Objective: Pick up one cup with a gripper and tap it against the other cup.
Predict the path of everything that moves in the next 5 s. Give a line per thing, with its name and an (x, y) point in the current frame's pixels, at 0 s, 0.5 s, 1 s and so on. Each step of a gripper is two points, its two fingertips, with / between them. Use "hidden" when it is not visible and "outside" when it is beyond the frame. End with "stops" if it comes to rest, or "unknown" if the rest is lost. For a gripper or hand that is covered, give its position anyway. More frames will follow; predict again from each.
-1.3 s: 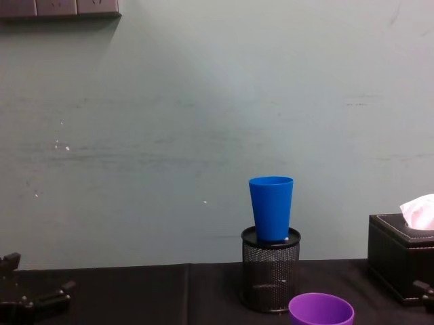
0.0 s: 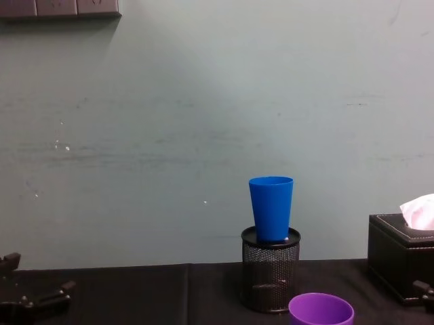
robot's right gripper: (418, 288)/outside (418, 288)/outside (418, 288)/outside (418, 288)/outside (418, 288)/outside (412, 278)/outside outside/(433, 298) outside outside/(364, 313) outside/(345, 310) outside/(331, 305)

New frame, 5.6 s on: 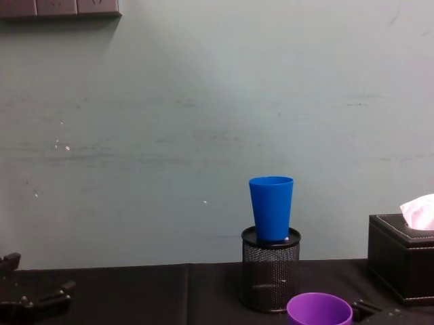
purple plastic cup: (317, 324) (316, 324) (313, 307) (305, 265) (290, 232) (286, 230) stops
robot's right gripper: outside/(330, 306) outside/(326, 308) (295, 302)/(324, 283) (283, 243)/(311, 231) (267, 212)/(295, 199) (263, 213)/(289, 198) stops

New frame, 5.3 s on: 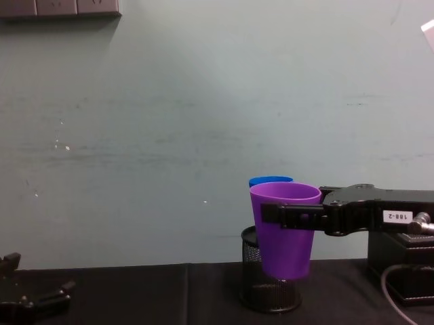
purple plastic cup: (285, 228) (285, 228) (285, 228) (284, 229) (283, 230) (275, 225) (270, 222) (272, 212) (273, 207) (270, 201) (269, 200)
robot's right gripper: (263, 211)/(290, 197) (263, 211)/(290, 197) (263, 211)/(290, 197) (263, 211)/(290, 197) (262, 214)/(289, 200) (251, 210)/(279, 199) (249, 206)/(277, 196) (253, 194)/(282, 186) (254, 191)/(283, 184) (250, 184)/(279, 178) (250, 184)/(279, 179)

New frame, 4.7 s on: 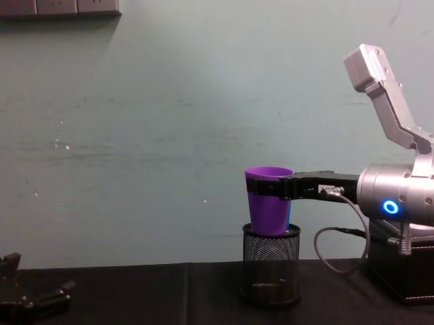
purple plastic cup: (269, 200) (269, 200) (269, 200) (269, 200) (269, 200) (269, 200) (269, 200) (269, 200) (273, 211) (279, 224) (285, 237)
robot's right gripper: (250, 184)/(279, 178) (250, 185)/(279, 179) (250, 185)/(279, 179) (250, 185)/(279, 179) (250, 185)/(279, 179) (250, 185)/(279, 179) (250, 185)/(279, 179) (250, 185)/(279, 179) (248, 185)/(278, 180) (245, 180)/(274, 174) (261, 213)/(290, 200)

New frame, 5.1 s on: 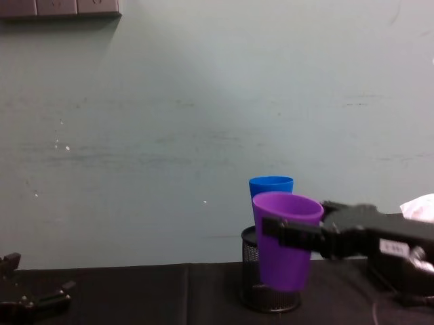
purple plastic cup: (286, 240) (300, 295) (303, 322) (304, 324) stops
robot's right gripper: (265, 225)/(294, 209) (280, 297)/(310, 270) (280, 324)/(310, 297) outside/(314, 304) outside/(315, 306) outside/(315, 305) outside/(321, 302) (284, 319)/(326, 284) (330, 228)/(382, 211) (365, 251)/(423, 239) (360, 258)/(417, 246)

